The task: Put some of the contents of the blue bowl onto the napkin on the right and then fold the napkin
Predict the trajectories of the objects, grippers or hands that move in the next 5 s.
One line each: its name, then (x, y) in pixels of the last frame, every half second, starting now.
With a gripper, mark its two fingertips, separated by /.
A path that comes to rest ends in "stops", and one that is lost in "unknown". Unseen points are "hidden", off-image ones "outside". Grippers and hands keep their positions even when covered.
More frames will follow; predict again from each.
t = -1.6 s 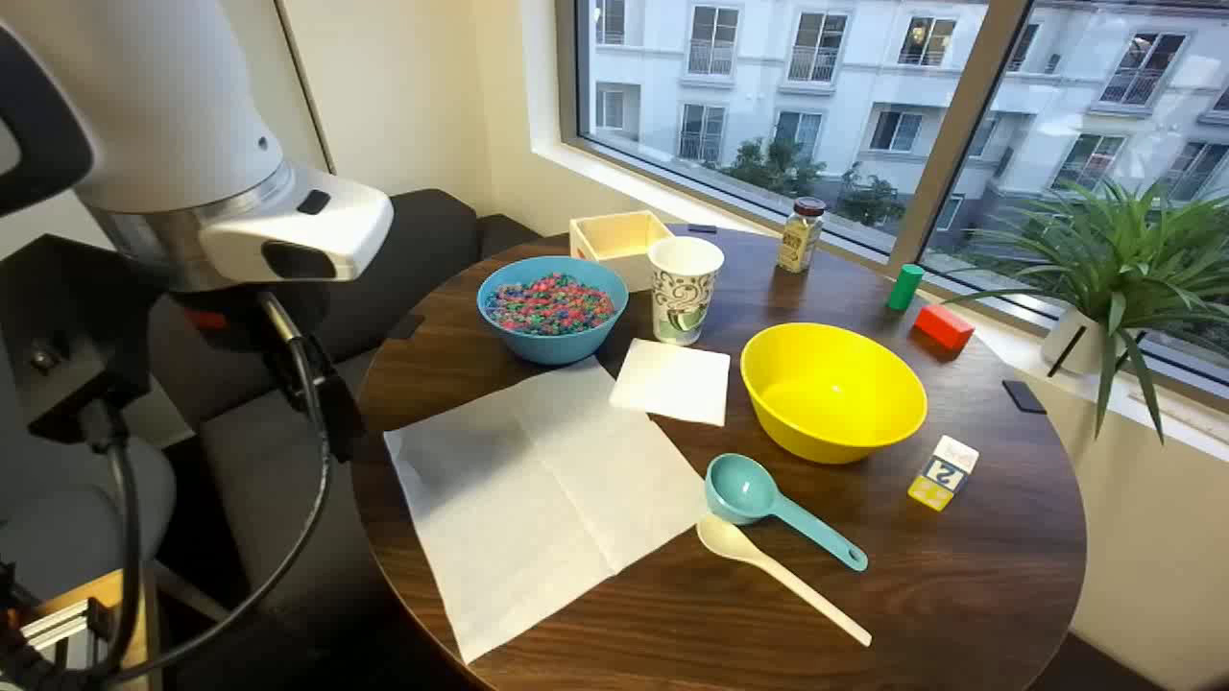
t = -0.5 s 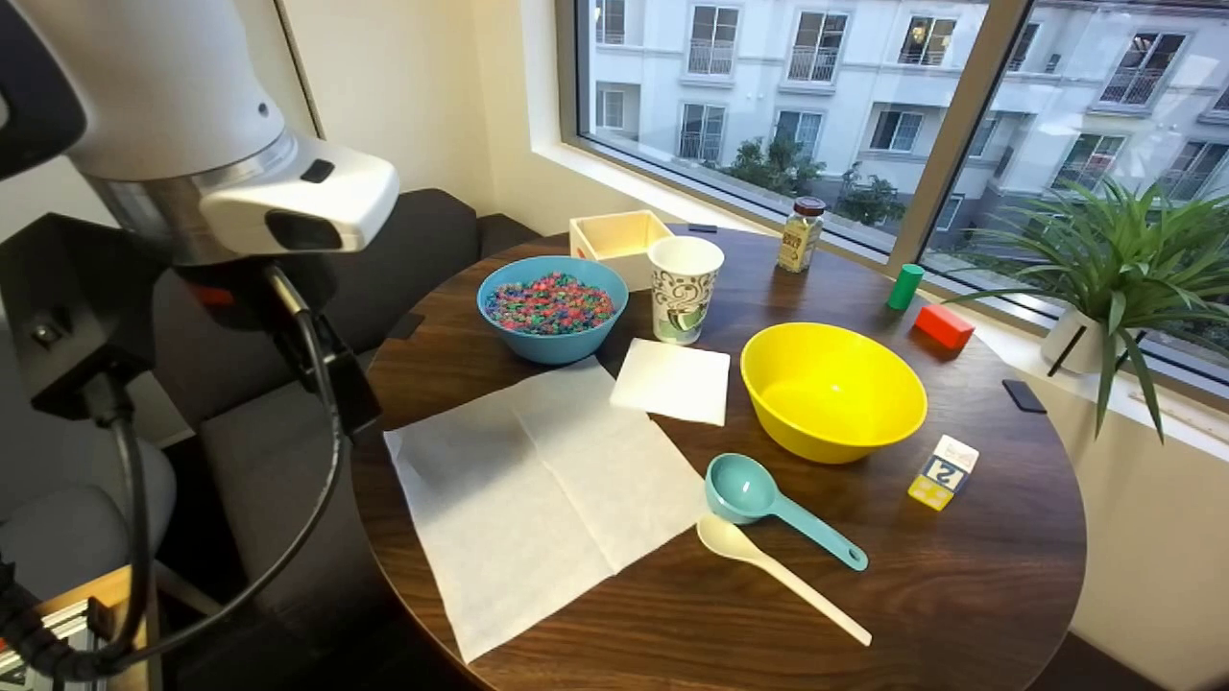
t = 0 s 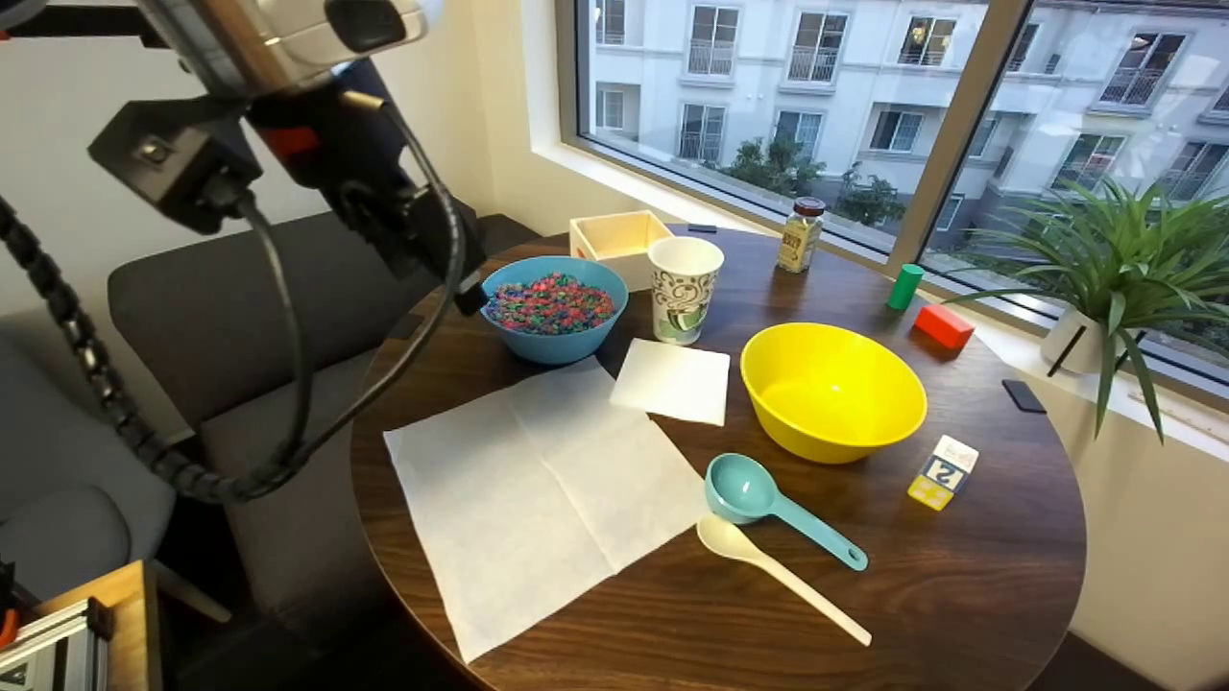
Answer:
gripper: (476, 310)/(413, 278) (528, 295)/(463, 270) (530, 294)/(465, 269) (544, 288)/(487, 263) (571, 298)/(521, 268) (573, 295)/(523, 265) (569, 313)/(523, 280) (573, 329)/(532, 296) (570, 324)/(552, 310) (567, 315)/(562, 311) (570, 281)/(565, 277)

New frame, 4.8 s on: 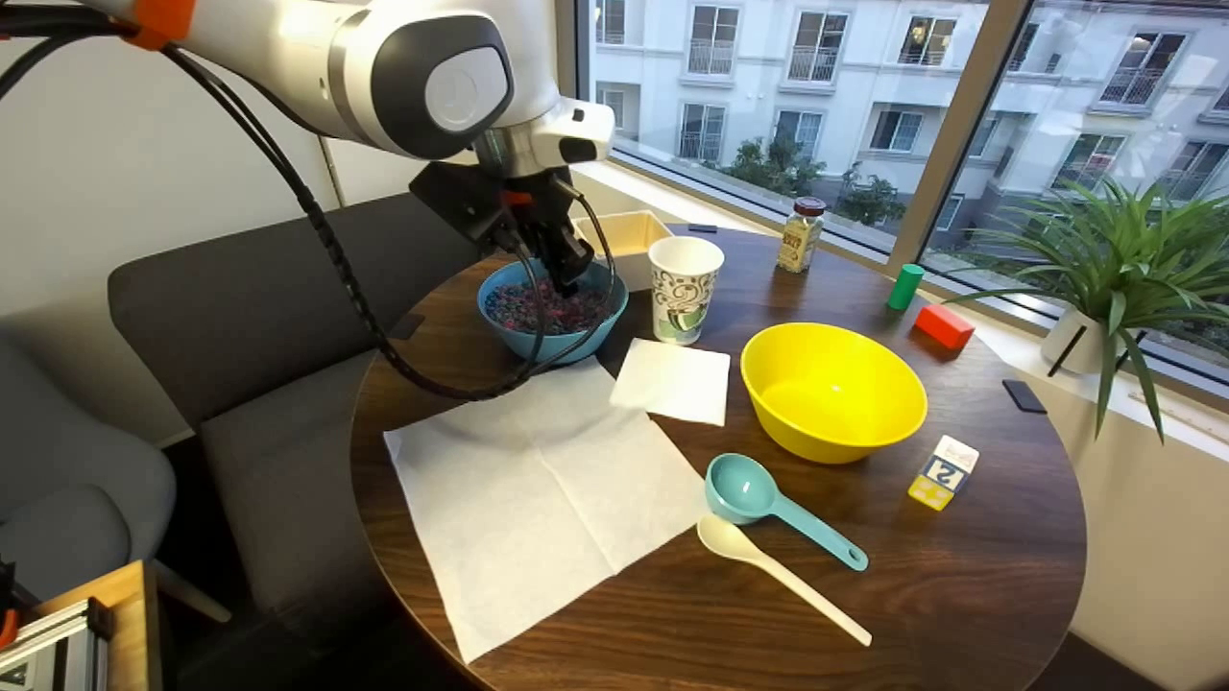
pinch of colorful pebbles: (566, 292) (557, 317) (548, 341) (540, 368) (538, 414) (536, 445) (549, 460) stops
gripper: (570, 296)/(565, 292) (560, 280)/(555, 277) (540, 330)/(535, 325) (546, 373)/(541, 368) (545, 418)/(540, 412) (537, 447)/(532, 441) (555, 455)/(542, 440) (575, 454)/(535, 410) (602, 313)/(547, 282) (612, 291)/(562, 264) (596, 292)/(551, 266)

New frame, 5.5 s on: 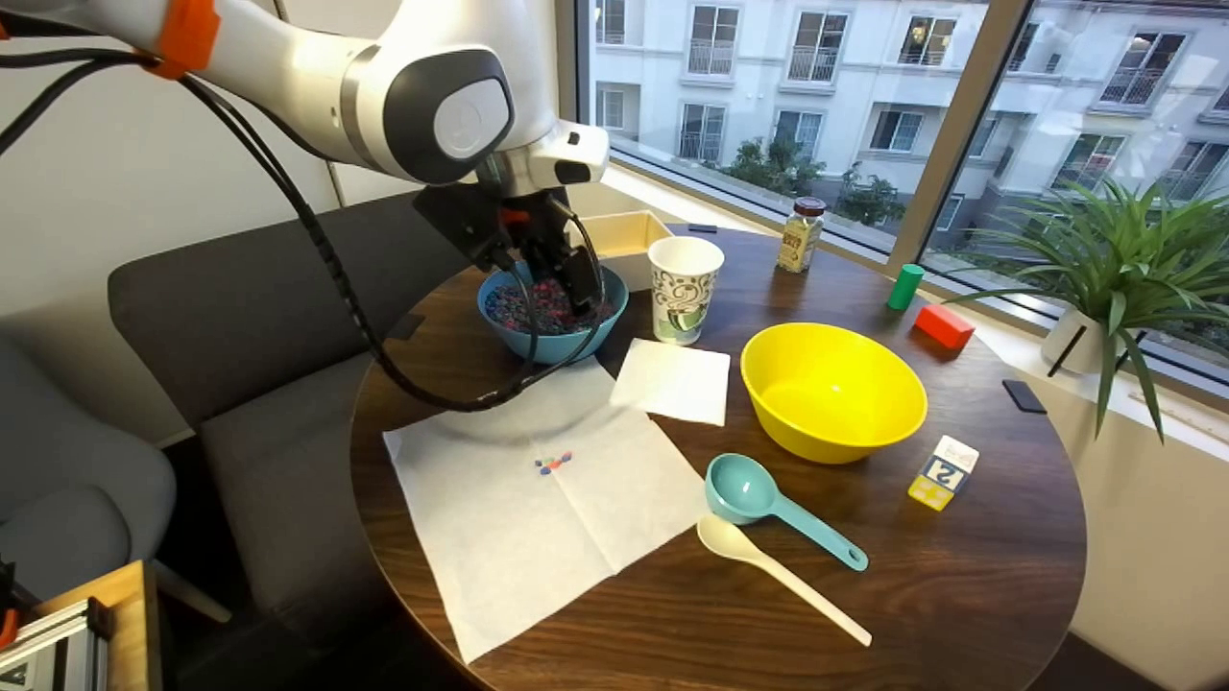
pinch of colorful pebbles: (568, 315) (568, 315) (568, 311) (571, 287) (556, 295) (535, 351) (532, 393) (537, 424) (539, 442) (540, 458) (541, 470)
gripper: (582, 312)/(542, 281) (577, 319)/(559, 304) (570, 308)/(566, 305) (576, 285)/(572, 282) (557, 285)/(553, 281) (541, 352)/(537, 348) (537, 395)/(533, 391) (543, 427)/(539, 422) (539, 453)/(532, 445) (557, 458)/(524, 421) (575, 366)/(525, 332)

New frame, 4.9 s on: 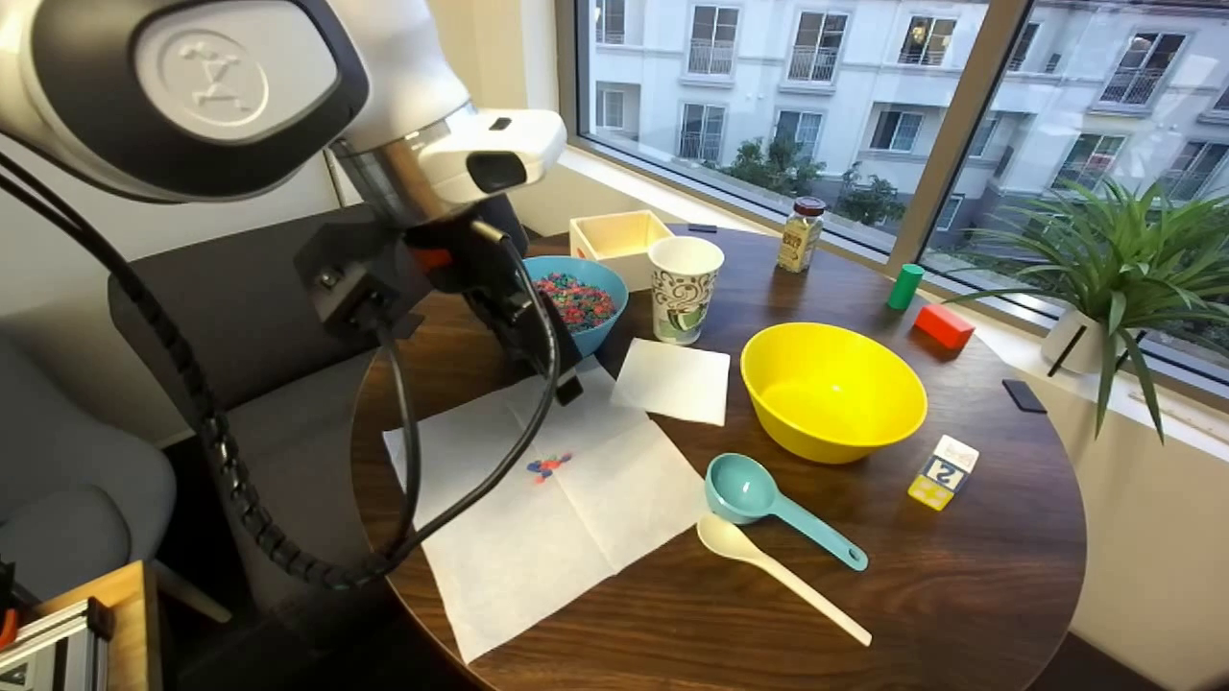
pinch of colorful pebbles: (570, 317) (570, 317) (570, 317) (570, 317) (571, 310) (572, 298) (569, 304) (564, 328) (551, 379) (541, 422) (538, 451)
gripper: (572, 399)/(523, 360) (590, 299)/(538, 275) (607, 292)/(558, 267) (593, 303)/(549, 275) (585, 317)/(563, 301) (577, 306)/(573, 303) (574, 282)/(569, 279) (573, 318)/(569, 314) (552, 384)/(548, 379) (545, 425)/(541, 419) (542, 454)/(538, 447)

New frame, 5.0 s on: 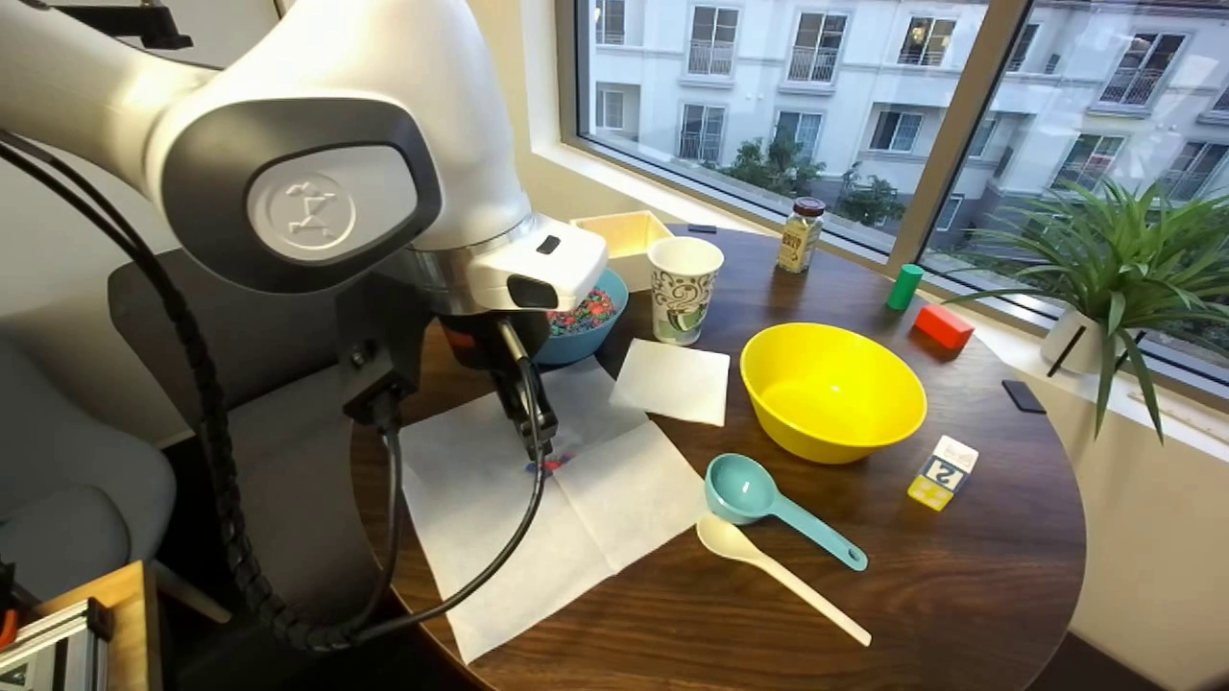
pinch of colorful pebbles: (538, 451) (543, 457) (547, 463) (547, 463) (547, 463) (547, 463) (550, 465) (552, 468) (558, 471) stops
gripper: (542, 454)/(538, 447) (550, 465)/(529, 425) (513, 445)/(481, 392) (465, 445)/(433, 399) (468, 449)/(433, 408) (483, 448)/(450, 409) (490, 434)/(460, 396) (487, 429)/(470, 406) (480, 420)/(480, 420) (480, 414)/(480, 413) (469, 400)/(469, 400)

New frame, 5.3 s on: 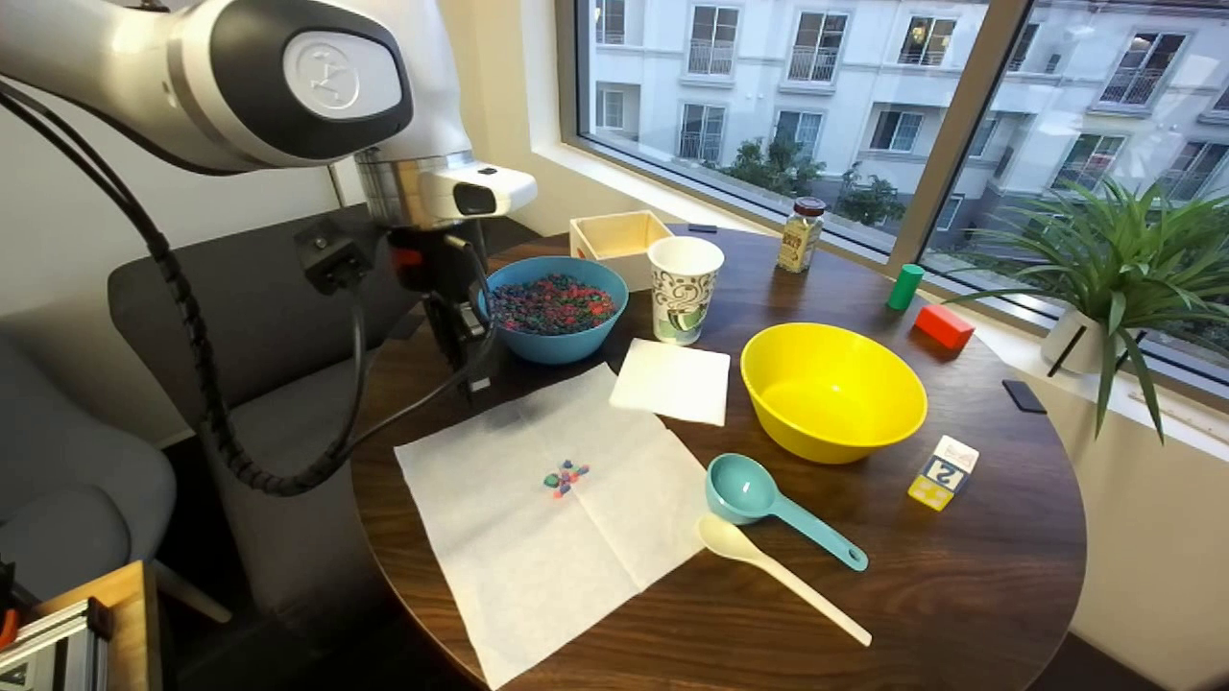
gripper: (484, 407)/(474, 397) (514, 406)/(484, 380) (526, 408)/(499, 385) (519, 399)/(513, 394) (521, 399)/(514, 393) (527, 410)/(497, 386) (527, 420)/(488, 390) (527, 438)/(490, 405) (519, 444)/(499, 425) (516, 436)/(514, 434) (518, 427)/(516, 425)

